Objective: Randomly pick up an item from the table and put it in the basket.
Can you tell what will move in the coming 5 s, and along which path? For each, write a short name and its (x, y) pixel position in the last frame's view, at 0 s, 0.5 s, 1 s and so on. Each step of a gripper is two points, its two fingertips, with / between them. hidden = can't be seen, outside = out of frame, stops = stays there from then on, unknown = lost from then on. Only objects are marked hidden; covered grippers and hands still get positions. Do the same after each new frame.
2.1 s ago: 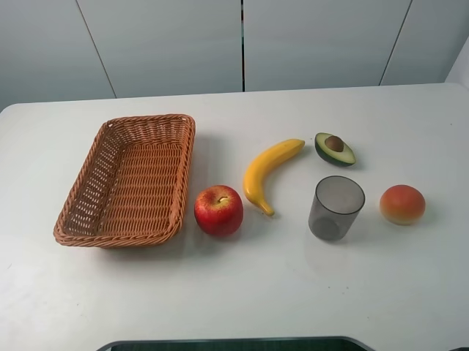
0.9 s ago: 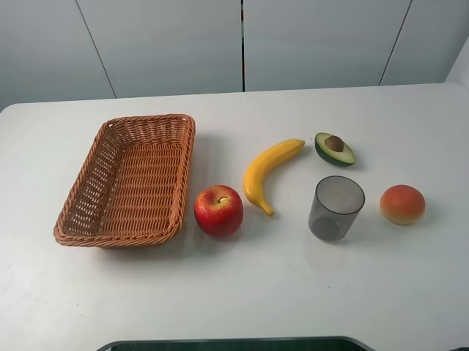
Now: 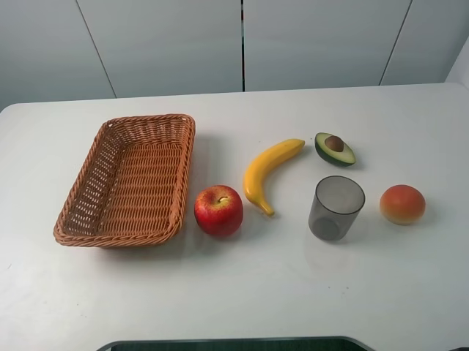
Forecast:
yellow banana: (265, 169) (265, 169) (265, 169) (265, 169) (265, 169) (265, 169) (265, 169) (268, 165) (274, 157) (279, 150) (256, 137)
black robot gripper: outside (351, 109)/(418, 91) (268, 101)/(326, 102) (248, 129)/(300, 138) (246, 144)/(293, 154) (248, 152)/(293, 163) (247, 158)/(289, 170) (251, 155)/(287, 164) (255, 145)/(285, 150) (259, 134)/(283, 136) (229, 120)/(254, 120)

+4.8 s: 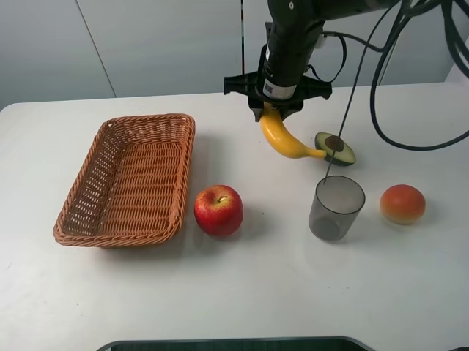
yellow banana: (283, 136) (227, 138) (171, 139) (144, 150) (130, 167) (122, 181) (124, 188) stops
black robot gripper: (257, 121)/(281, 121) (199, 119)/(225, 120) (141, 117)/(169, 118) (113, 128)/(142, 129) (110, 140)/(154, 140) (102, 142)/(161, 142) (127, 131)/(188, 123) (194, 117)/(253, 99) outside outside outside

